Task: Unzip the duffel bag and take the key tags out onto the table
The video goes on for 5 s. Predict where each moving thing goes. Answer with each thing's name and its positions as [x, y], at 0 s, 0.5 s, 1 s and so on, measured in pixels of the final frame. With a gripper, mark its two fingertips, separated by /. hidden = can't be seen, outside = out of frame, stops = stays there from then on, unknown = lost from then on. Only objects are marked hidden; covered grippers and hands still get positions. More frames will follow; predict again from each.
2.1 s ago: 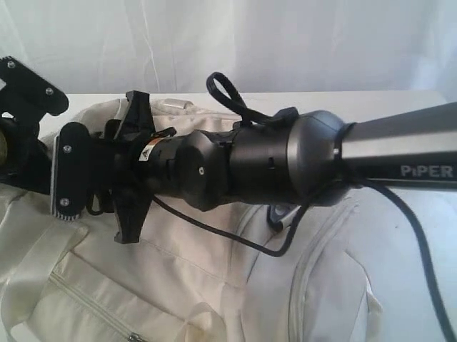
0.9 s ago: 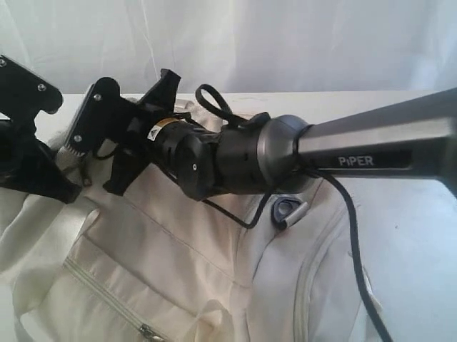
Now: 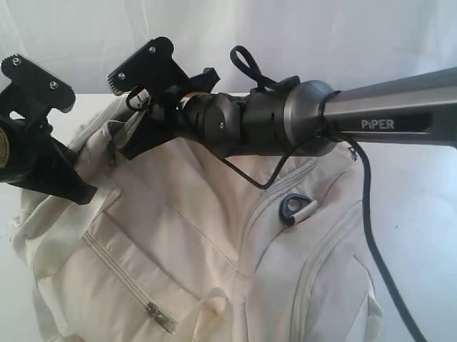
cream duffel bag: [194, 229] [193, 231] [193, 231] [193, 231] [191, 231] [190, 231] [190, 231] [184, 232] stops
left gripper: [76, 157]/[71, 162] [69, 167]/[64, 172] [69, 167]/[64, 172] [67, 168]/[63, 174] [55, 169]/[51, 175] [52, 166]/[48, 172] [51, 165]/[47, 171] [34, 170]/[30, 175] [34, 170]/[30, 175] [36, 168]/[32, 174] [38, 167]/[34, 173]
right gripper: [134, 128]/[139, 124] [157, 104]/[170, 95] [133, 138]/[141, 127] [120, 154]/[125, 144] [116, 168]/[121, 158] [122, 166]/[129, 157] [129, 174]/[136, 165] [131, 162]/[140, 154] [96, 180]/[103, 171] [100, 183]/[108, 174] [105, 185]/[112, 177]

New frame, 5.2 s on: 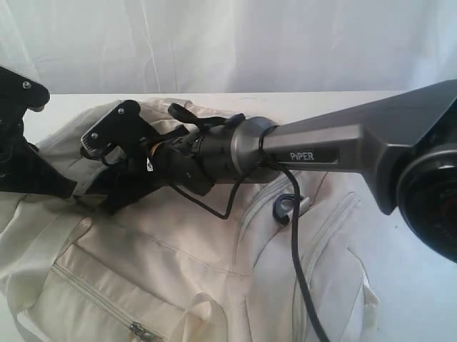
cream duffel bag: [183, 232] [183, 232] [183, 232] [183, 232] [183, 231] [184, 228] [183, 229] [181, 231] [173, 234] [151, 240] [150, 240]
left gripper: [39, 167]/[35, 172] [39, 167]/[35, 172] [38, 168]/[33, 173] [33, 169]/[29, 175] [26, 167]/[21, 172] [14, 161]/[10, 167] [13, 160]/[9, 166] [10, 164]/[5, 170] [6, 171]/[1, 177] stops
right gripper: [107, 187]/[114, 178] [106, 187]/[113, 178] [104, 176]/[111, 168] [105, 150]/[111, 144] [125, 143]/[131, 138] [155, 125]/[161, 121] [210, 133]/[217, 129] [245, 164]/[253, 161] [244, 213]/[251, 210] [163, 230]/[170, 230] [135, 140]/[142, 140]

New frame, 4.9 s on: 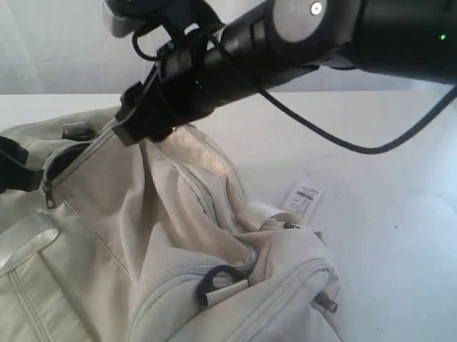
right gripper: [136, 135]/[143, 135] [132, 158]/[139, 156] [129, 181]/[135, 177] [115, 182]/[120, 177] [86, 174]/[88, 166] [102, 178]/[104, 170] [108, 183]/[109, 173] [106, 187]/[106, 177] [107, 181]/[109, 171] [99, 178]/[103, 168] [97, 181]/[101, 172]

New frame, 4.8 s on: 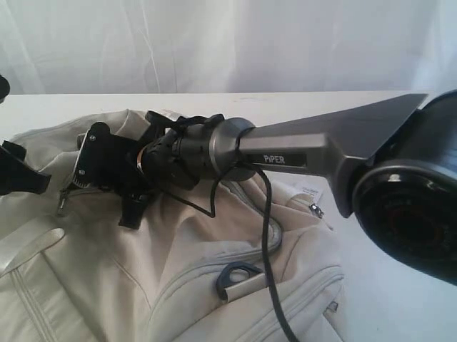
right gripper: [97, 182]/[100, 172] [98, 180]/[104, 171] [100, 178]/[107, 170] [110, 181]/[118, 172] [112, 158]/[122, 151] [107, 140]/[119, 133] [94, 191]/[106, 184] [99, 196]/[110, 189] [103, 203]/[115, 196] [108, 187]/[119, 180] [109, 181]/[121, 174]

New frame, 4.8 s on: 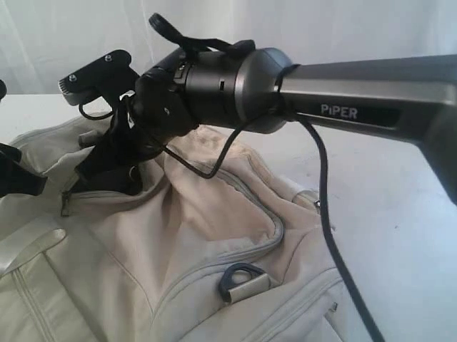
left gripper: [6, 174]/[1, 180] [6, 174]/[1, 180] [6, 174]/[1, 180] [6, 174]/[1, 180] [6, 174]/[1, 180] [22, 172]/[14, 174] [62, 166]/[46, 160] [92, 161]/[71, 148] [107, 157]/[86, 141] [109, 158]/[88, 141] [104, 161]/[84, 144]
right gripper: [110, 174]/[121, 167] [109, 192]/[120, 185] [113, 190]/[124, 184] [124, 176]/[131, 173] [133, 151]/[139, 148] [136, 135]/[142, 132] [141, 138]/[147, 135] [147, 141]/[153, 138] [154, 144]/[160, 141] [150, 149]/[155, 147] [142, 157]/[148, 154]

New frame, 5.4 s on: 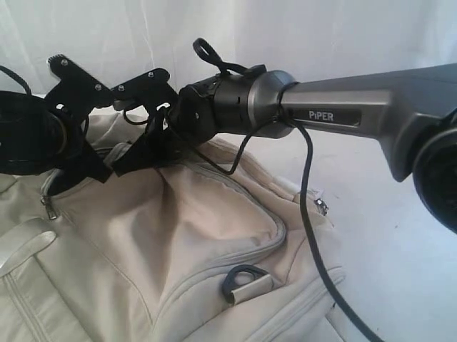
cream duffel bag: [152, 238] [154, 237] [157, 237] [159, 238] [162, 237] [159, 235] stops
left gripper: [104, 161]/[84, 144] [101, 164]/[86, 148] [101, 172]/[87, 158] [103, 179]/[89, 165] [111, 179]/[99, 168] [130, 147]/[120, 140] [138, 142]/[132, 137] [141, 140]/[137, 135] stops
right gripper: [144, 164]/[150, 161] [146, 133]/[151, 130] [162, 129]/[168, 126] [175, 128]/[180, 125] [186, 127]/[192, 125] [177, 120]/[186, 119] [164, 110]/[175, 109] [154, 110]/[166, 110] [152, 119]/[163, 119] [156, 127]/[163, 126] [157, 115]/[163, 114]

